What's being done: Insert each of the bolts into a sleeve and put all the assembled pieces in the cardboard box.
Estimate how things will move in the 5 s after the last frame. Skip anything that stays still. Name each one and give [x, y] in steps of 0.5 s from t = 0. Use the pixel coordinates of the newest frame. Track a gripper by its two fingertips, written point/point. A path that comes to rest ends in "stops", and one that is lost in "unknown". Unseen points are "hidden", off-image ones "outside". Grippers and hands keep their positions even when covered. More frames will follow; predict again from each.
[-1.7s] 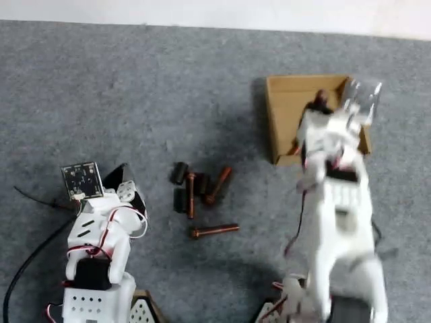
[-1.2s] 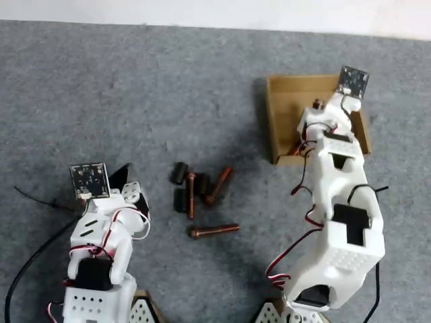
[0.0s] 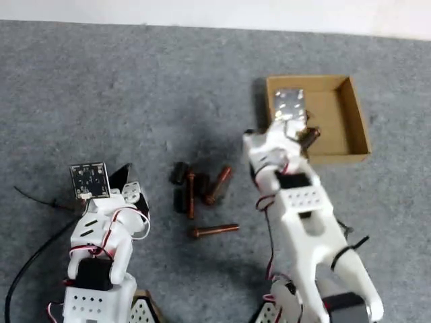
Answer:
black sleeve: [202, 184] hidden hidden hidden hidden hidden hidden hidden hidden [253, 219] [255, 220]
right gripper: [250, 131]/[273, 131] [211, 165]/[232, 159] [195, 180]/[215, 173] [194, 184]/[214, 176] [193, 188]/[213, 180] [195, 188]/[212, 181] [203, 187]/[217, 182] [228, 188]/[241, 184] [255, 197]/[267, 195] [257, 201]/[268, 199] [246, 211]/[259, 209]

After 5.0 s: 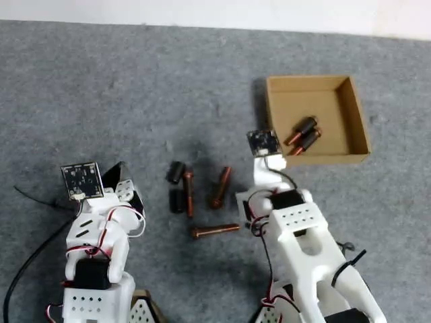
right gripper: [246, 211]/[259, 209] [246, 217]/[262, 214] [246, 223]/[265, 220] [247, 223]/[267, 222] [248, 221]/[269, 221] [249, 219]/[271, 220] [248, 220]/[270, 220] [248, 221]/[269, 221] [248, 221]/[269, 221] [247, 219]/[268, 219] [246, 217]/[266, 216]

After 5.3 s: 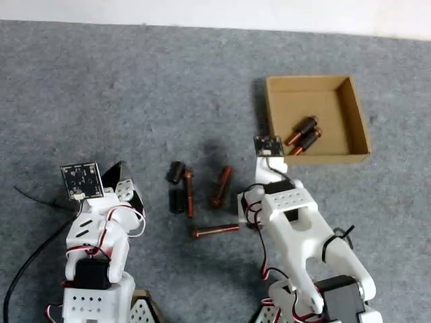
black sleeve: [253, 218] [255, 219] [256, 220] [257, 221] [264, 209] [270, 192] [277, 192] [284, 192] stops
left gripper: [121, 161]/[125, 161] [121, 161]/[125, 161] [121, 161]/[125, 161] [121, 161]/[125, 161] [121, 161]/[125, 161] [121, 161]/[125, 161] [126, 164]/[129, 164] [131, 166]/[134, 166] [130, 171]/[134, 171] [135, 185]/[138, 185] [134, 193]/[137, 193]
right gripper: [246, 217]/[266, 216] [247, 219]/[265, 217] [249, 220]/[264, 218] [250, 221]/[264, 219] [257, 209]/[271, 207] [263, 190]/[278, 190] [269, 189]/[285, 189] [276, 188]/[292, 189] stops

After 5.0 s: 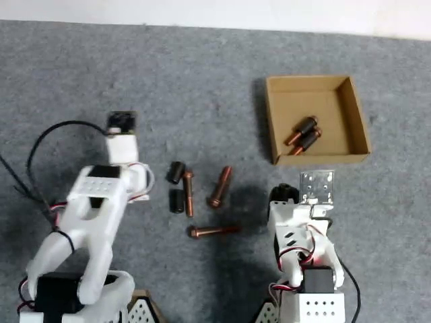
left gripper: [134, 193]/[137, 193] [129, 186]/[134, 186] [129, 182]/[138, 181] [151, 183]/[161, 183] [172, 184]/[185, 185] [181, 185]/[195, 186] stops

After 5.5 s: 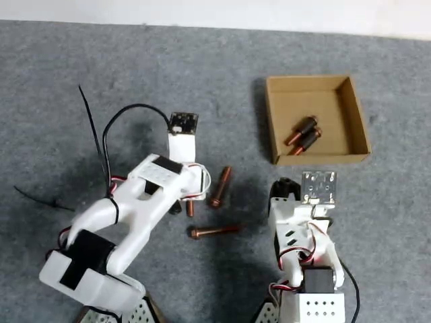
black sleeve: [286, 186] [286, 186] [286, 186] [288, 170] [262, 171] [208, 178] [209, 186] stops
copper bolt: [189, 194] [183, 194] [178, 188] [172, 176] [156, 156] [155, 153] [176, 159] [189, 162] [193, 161] [202, 166] [194, 164]
left gripper: [181, 185]/[193, 186] [180, 184]/[188, 184] [176, 178]/[185, 178] [170, 164]/[180, 163] [150, 144]/[160, 141] [145, 143]/[156, 139] [168, 148]/[179, 146] [181, 151]/[192, 149] [185, 149]/[197, 148] [194, 155]/[205, 154] [185, 153]/[197, 151]
right gripper: [277, 183]/[294, 184] [277, 183]/[294, 184] [277, 183]/[294, 184] [280, 167]/[296, 168] [253, 170]/[269, 167] [199, 180]/[213, 172] [200, 190]/[214, 181] stops

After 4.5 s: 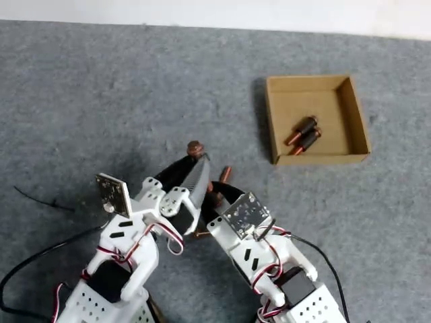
black sleeve: [209, 188] [209, 188] [209, 188] [209, 189] [210, 189] [210, 187] [211, 186] [218, 185] [225, 184] [254, 172] [271, 166]
copper bolt: [202, 166] [194, 164] [202, 169] [203, 173] [204, 175] [208, 183] [212, 188] [219, 188] [226, 189] [255, 177] [272, 170]
left gripper: [194, 155]/[205, 154] [185, 153]/[197, 151] [193, 158]/[204, 156] [195, 161]/[206, 160] [196, 164]/[207, 163] [199, 172]/[215, 172] [199, 172]/[230, 180] [180, 160]/[209, 160] [160, 148]/[188, 140] [143, 143]/[156, 141] [133, 141]/[137, 141]
right gripper: [201, 191]/[215, 183] [201, 191]/[215, 183] [201, 191]/[215, 182] [201, 191]/[215, 183] [201, 191]/[215, 183] [202, 189]/[217, 181] [203, 188]/[218, 180] [209, 186]/[224, 178] [216, 184]/[231, 176] [245, 171]/[261, 166] [263, 163]/[279, 159]

